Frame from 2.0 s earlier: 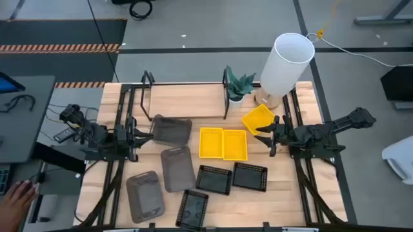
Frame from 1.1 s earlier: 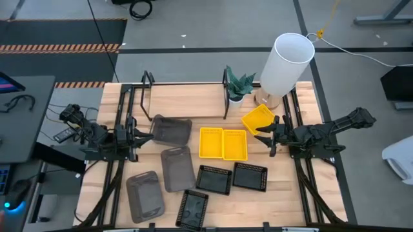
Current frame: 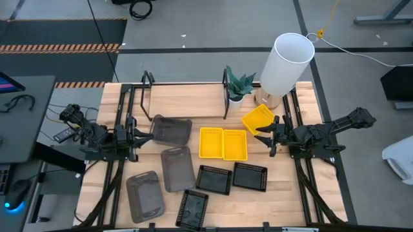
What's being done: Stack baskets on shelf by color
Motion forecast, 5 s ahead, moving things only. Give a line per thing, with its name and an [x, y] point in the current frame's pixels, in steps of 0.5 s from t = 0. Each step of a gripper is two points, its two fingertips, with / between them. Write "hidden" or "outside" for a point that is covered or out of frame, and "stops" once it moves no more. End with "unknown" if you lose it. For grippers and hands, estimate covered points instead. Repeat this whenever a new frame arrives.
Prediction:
robot's right gripper: [254, 136]/[255, 129] [254, 136]/[255, 129] [254, 136]/[255, 129] [258, 128]/[259, 122] [257, 131]/[257, 125] [255, 137]/[254, 132] [243, 146]/[244, 140] [228, 154]/[229, 147] [214, 159]/[214, 151] [209, 161]/[209, 154] [208, 159]/[208, 153]

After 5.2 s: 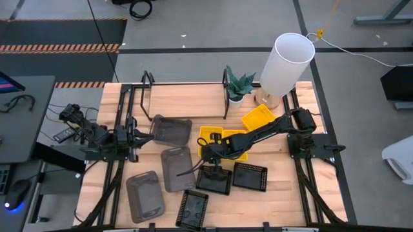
yellow basket: [210, 142] [210, 141] [210, 140] [214, 135] [222, 134] [229, 137] [231, 139] [234, 140] [236, 142] stops
robot's right gripper: [208, 158]/[208, 153] [209, 157]/[209, 157] [209, 156]/[209, 156] [212, 152]/[212, 152] [220, 153]/[220, 153] [227, 155]/[227, 155] [231, 157]/[231, 157] [234, 159]/[234, 159] [234, 159]/[234, 159] stops

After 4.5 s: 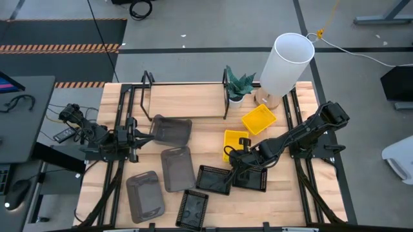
robot's right gripper: [234, 162]/[234, 160] [232, 162]/[233, 157] [240, 146]/[242, 142] [248, 131]/[250, 127] [244, 125]/[246, 122] [245, 126]/[247, 122] [246, 127]/[248, 125] [248, 127]/[248, 126] [249, 128]/[249, 128] [248, 128]/[248, 128] [245, 130]/[245, 130]

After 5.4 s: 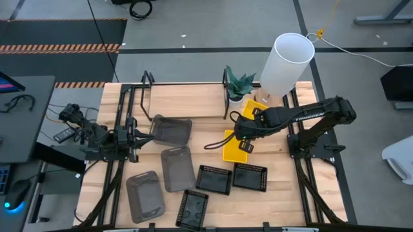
yellow basket: [254, 117] [252, 121] [245, 129] [238, 138] [235, 142] [235, 144] [235, 145] [235, 145] [235, 145] [235, 144] [229, 147]
robot's right gripper: [245, 132]/[245, 132] [244, 138]/[244, 138] [237, 153]/[237, 153] [232, 158]/[232, 158] [230, 160]/[230, 160] [232, 161]/[232, 160] [232, 164]/[233, 160] [231, 164]/[231, 160] [230, 164]/[230, 161] [230, 162]/[230, 161] [227, 164]/[227, 164]

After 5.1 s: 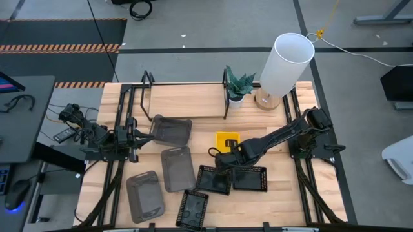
yellow basket: [228, 148] [221, 132] [214, 116] [213, 105] [212, 102] [212, 102] [211, 102] [214, 102] stops
yellow basket: [228, 149] [221, 133] [214, 117] [213, 106] [212, 103] [212, 103] [211, 102] [214, 103] stops
yellow basket: [228, 148] [221, 131] [214, 115] [213, 105] [212, 102] [212, 102] [211, 101] [214, 102] stops
robot's right gripper: [225, 165]/[225, 164] [217, 154]/[217, 154] [212, 132]/[212, 131] [210, 118]/[210, 117] [211, 115]/[211, 111] [210, 116]/[210, 111] [210, 116]/[211, 112] [212, 115]/[212, 114] [213, 116]/[213, 115] stops

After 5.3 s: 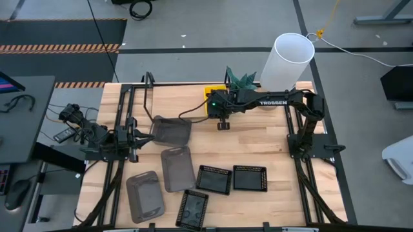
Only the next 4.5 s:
robot's right gripper: [216, 113]/[216, 112] [216, 112]/[216, 111] [215, 115]/[216, 110] [213, 119]/[213, 113] [208, 143]/[207, 137] [221, 164]/[219, 158] [219, 170]/[219, 162] [216, 174]/[216, 166] [214, 170]/[214, 169] [212, 167]/[212, 167]

